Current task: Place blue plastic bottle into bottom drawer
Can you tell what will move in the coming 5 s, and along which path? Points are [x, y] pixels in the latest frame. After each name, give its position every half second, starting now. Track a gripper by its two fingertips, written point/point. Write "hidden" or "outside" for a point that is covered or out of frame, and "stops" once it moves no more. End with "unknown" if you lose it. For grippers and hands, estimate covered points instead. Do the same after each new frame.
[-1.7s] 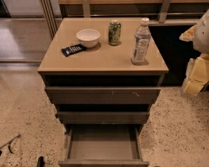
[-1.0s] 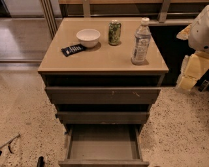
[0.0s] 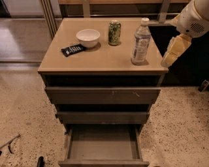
clear plastic water bottle: [141, 43] [141, 43] [141, 43] [141, 43] [141, 43] [141, 43] [141, 44] [143, 42] [149, 39] [153, 48] [153, 79]
robot gripper with yellow fingers: [165, 66]/[165, 59] [159, 59]/[160, 52] [153, 52]/[155, 45] [142, 47]/[144, 39] [136, 45]/[138, 36] [132, 44]/[136, 35] [132, 39]/[135, 32] [133, 38]/[137, 30] [138, 35]/[142, 26] [140, 44]/[145, 33] [140, 73]/[145, 63]

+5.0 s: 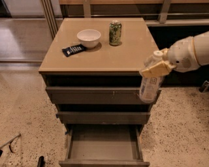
clear plastic water bottle: [153, 79] [151, 84] [149, 90] [143, 111] [137, 129] [135, 132] [133, 133] [128, 134] [126, 136] [124, 140] [122, 144]
robot gripper with yellow fingers: [140, 73]/[145, 63] [139, 79]/[143, 69] [138, 85]/[142, 75] [133, 107]/[137, 98] [130, 125]/[133, 117] [128, 128]/[131, 120] [126, 131]/[129, 122] [122, 134]/[124, 125] [120, 136]/[122, 127] [118, 141]/[120, 131] [117, 145]/[119, 136]

